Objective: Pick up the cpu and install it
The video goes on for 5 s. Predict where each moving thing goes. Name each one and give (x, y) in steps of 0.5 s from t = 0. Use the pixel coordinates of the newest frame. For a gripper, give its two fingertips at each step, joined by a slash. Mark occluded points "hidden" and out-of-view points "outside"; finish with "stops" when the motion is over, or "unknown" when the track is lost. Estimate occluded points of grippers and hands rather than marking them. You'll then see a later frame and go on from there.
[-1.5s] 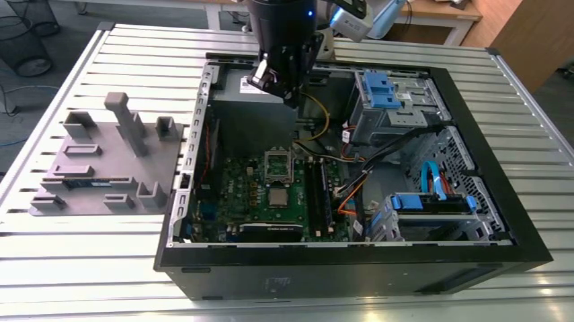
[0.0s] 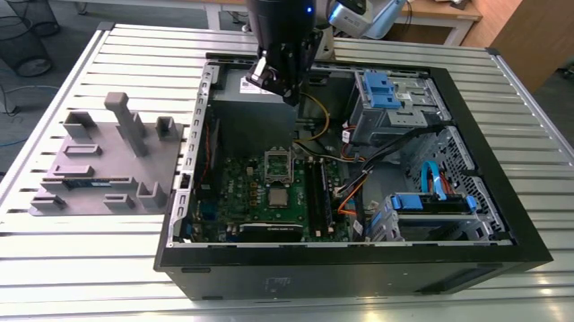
gripper: (293, 106)/(293, 106) (293, 106)/(293, 107) (293, 107)/(293, 107) (293, 107)/(293, 108) (293, 109)/(293, 109) (293, 109)/(293, 109) (293, 110)/(293, 110) (293, 110)/(293, 110) (293, 112)/(292, 112) (291, 115)/(291, 115) (291, 117)/(290, 118)

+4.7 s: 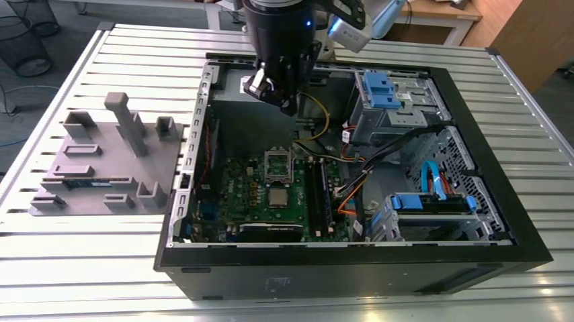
gripper: (291, 116)/(291, 116) (290, 119)/(290, 119) (289, 121)/(289, 121) (288, 124)/(288, 124) (286, 126)/(286, 126) (285, 127)/(284, 128) (284, 129)/(283, 129) (283, 130)/(282, 130) (282, 131)/(282, 131) stops

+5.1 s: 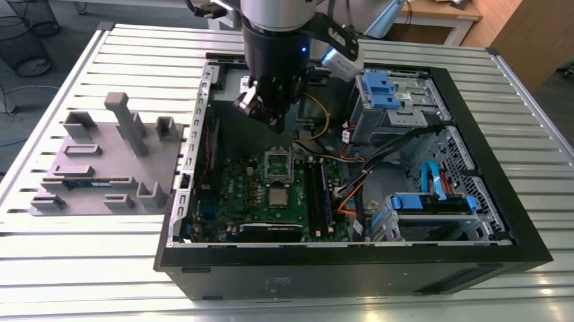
gripper: (279, 134)/(278, 134) (277, 136)/(276, 136) (277, 139)/(277, 139) (278, 141)/(277, 141) (278, 143)/(278, 143) (278, 146)/(278, 146) (279, 148)/(278, 148) (279, 151)/(279, 151) (280, 152)/(280, 152) stops

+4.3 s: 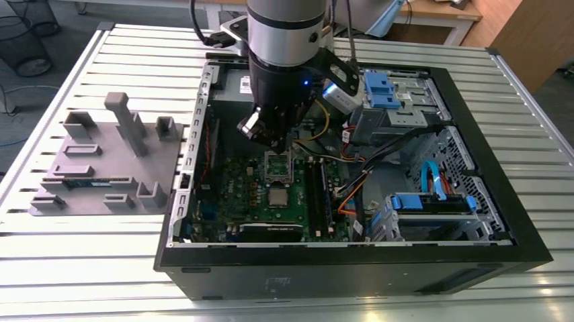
gripper: (280, 153)/(280, 153) (282, 155)/(281, 155) (285, 157)/(285, 157) (289, 159)/(289, 159) (295, 160)/(295, 160) (300, 161)/(300, 162) (305, 163)/(305, 163) stops

